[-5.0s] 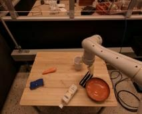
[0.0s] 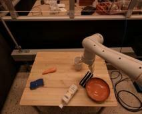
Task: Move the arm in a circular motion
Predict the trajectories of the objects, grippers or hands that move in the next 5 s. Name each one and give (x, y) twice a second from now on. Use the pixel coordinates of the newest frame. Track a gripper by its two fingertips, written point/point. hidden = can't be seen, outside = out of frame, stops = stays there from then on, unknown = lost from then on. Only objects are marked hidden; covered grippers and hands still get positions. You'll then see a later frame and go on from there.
robot's right gripper: (93, 73)/(79, 65) (93, 73)/(78, 65) (92, 73)/(78, 66) (92, 75)/(77, 69) (90, 78)/(74, 72) (84, 78)/(68, 73) (78, 76)/(62, 72) (75, 70)/(59, 67) (75, 62)/(60, 59) (84, 61)/(71, 56) (94, 63)/(82, 57)

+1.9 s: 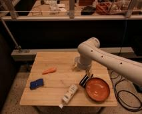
robot's right gripper: (90, 78)/(75, 72) (86, 79)/(69, 73) (79, 76)/(63, 72) (75, 72)/(59, 69) (75, 64)/(60, 61) (82, 61)/(68, 56) (92, 63)/(80, 56) (99, 69)/(86, 61) (106, 81)/(92, 71) (101, 85)/(84, 77) (85, 86)/(67, 83)

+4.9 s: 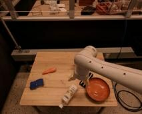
robot's right gripper: (88, 86)/(71, 82) (71, 84)/(53, 84) (63, 72)/(46, 71) (70, 62)/(56, 59) (84, 60)/(71, 55) (90, 63)/(78, 56) (103, 73)/(91, 64) (104, 77)/(91, 68) (92, 83)/(76, 76) (77, 86)/(59, 84) (65, 79)/(48, 76)

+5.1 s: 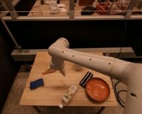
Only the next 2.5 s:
robot's right gripper: (65, 76)/(48, 74) (73, 65)/(59, 60) (86, 62)/(73, 56) (100, 68)/(87, 60) (103, 74)/(89, 66) (92, 80)/(76, 74)

